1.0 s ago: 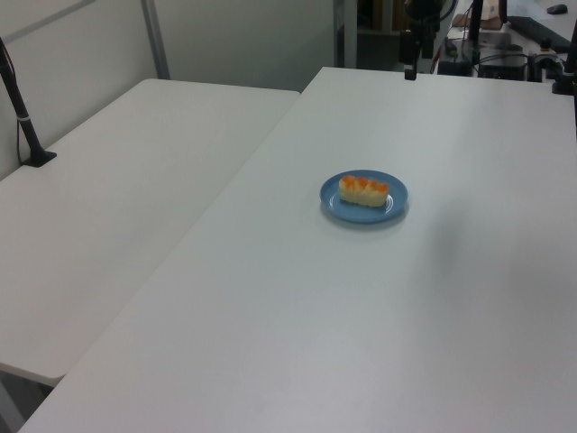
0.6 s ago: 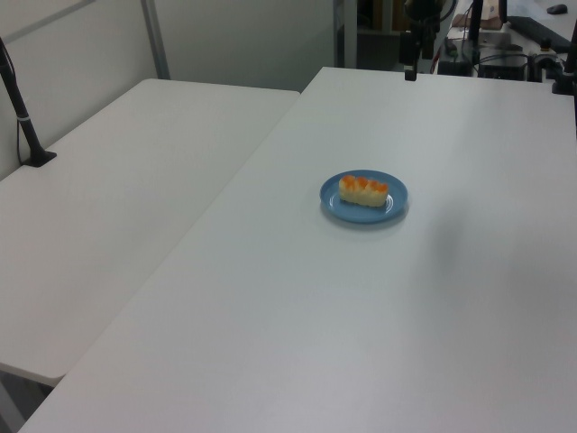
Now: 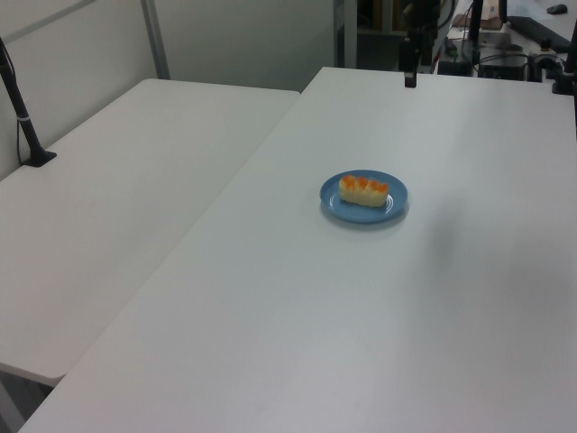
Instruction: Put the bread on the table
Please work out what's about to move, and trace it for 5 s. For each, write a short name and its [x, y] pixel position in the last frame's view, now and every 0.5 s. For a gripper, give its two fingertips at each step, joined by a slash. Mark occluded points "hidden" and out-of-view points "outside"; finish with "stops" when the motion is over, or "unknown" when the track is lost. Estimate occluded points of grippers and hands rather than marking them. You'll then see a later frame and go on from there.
toy bread loaf: [363, 191] [363, 191] [363, 191] [363, 192] [362, 192] [362, 183] [350, 211] [351, 252] [349, 262] stops
gripper: [426, 66]/[411, 87] [405, 100]/[392, 120] [382, 146]/[370, 167] [373, 174]/[361, 196] [367, 192]/[360, 206] [367, 187]/[363, 194] [354, 211]/[350, 218] [355, 232]/[347, 252] [352, 211]/[339, 239] [379, 129]/[365, 152] [423, 66]/[409, 85]

